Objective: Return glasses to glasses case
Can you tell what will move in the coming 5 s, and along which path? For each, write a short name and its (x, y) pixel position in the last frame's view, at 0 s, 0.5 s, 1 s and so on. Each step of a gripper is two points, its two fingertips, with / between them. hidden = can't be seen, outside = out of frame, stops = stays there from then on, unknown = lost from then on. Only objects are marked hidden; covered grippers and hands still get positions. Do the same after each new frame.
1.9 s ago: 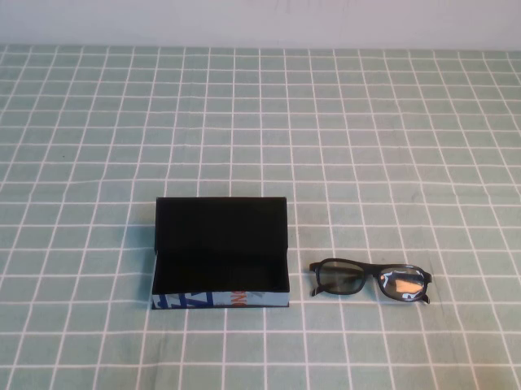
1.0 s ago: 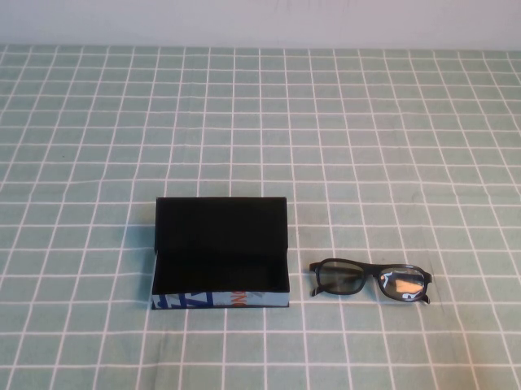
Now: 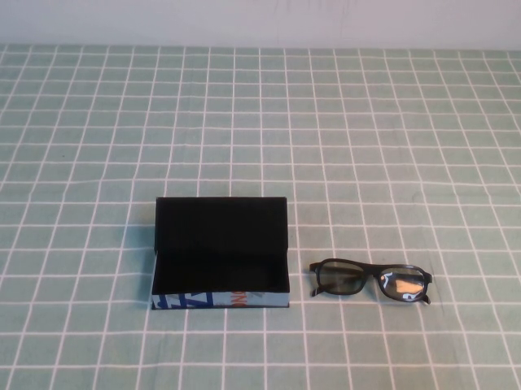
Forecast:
black glasses: (371, 280) (371, 280) (371, 280) (371, 280) (371, 280) (371, 280) (370, 272) (349, 240) (260, 244) (227, 259) (225, 274)
robot's right gripper: outside outside outside (459, 206)/(459, 206) (381, 255)/(390, 239) (366, 267)/(375, 248) (368, 281)/(372, 271) (349, 216)/(350, 215) (242, 211)/(243, 209) (226, 263)/(226, 261) (224, 262)/(224, 250)

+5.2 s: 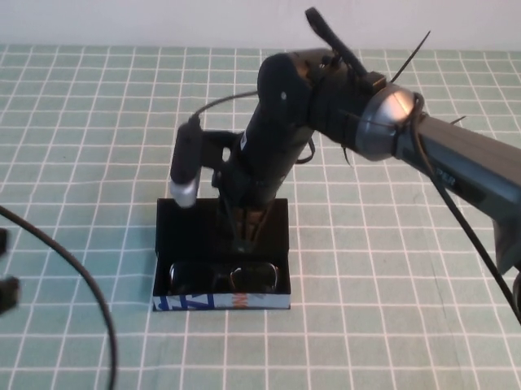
black and blue glasses case: (221, 253) (224, 262) (224, 262) (224, 261) (223, 263) (221, 269) (219, 274) stops
robot's left gripper: outside (127, 296)/(127, 296) (172, 316)/(172, 316) (177, 315)/(177, 315) (176, 302)/(176, 302) (176, 301)/(176, 301) (176, 300)/(176, 300) (180, 348)/(180, 348) (91, 244)/(91, 244) outside outside
robot's right gripper: (225, 234)/(226, 231) (216, 168)/(216, 167) (226, 166)/(226, 166) (256, 175)/(256, 175) (237, 201)/(237, 201) (226, 205)/(226, 205) (194, 237)/(194, 237) (196, 256)/(196, 256) (264, 148)/(264, 148) (388, 42)/(388, 42) (519, 131)/(519, 131)

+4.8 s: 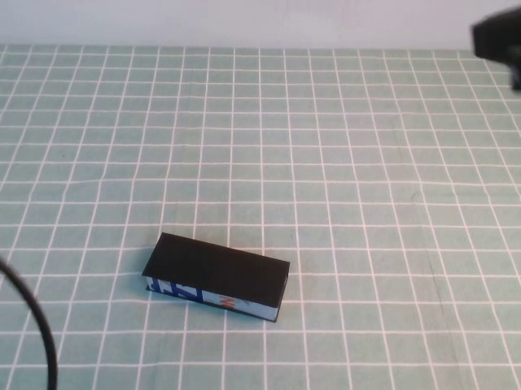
robot's right gripper: (483, 46)/(483, 46) outside outside outside outside outside outside outside outside outside outside

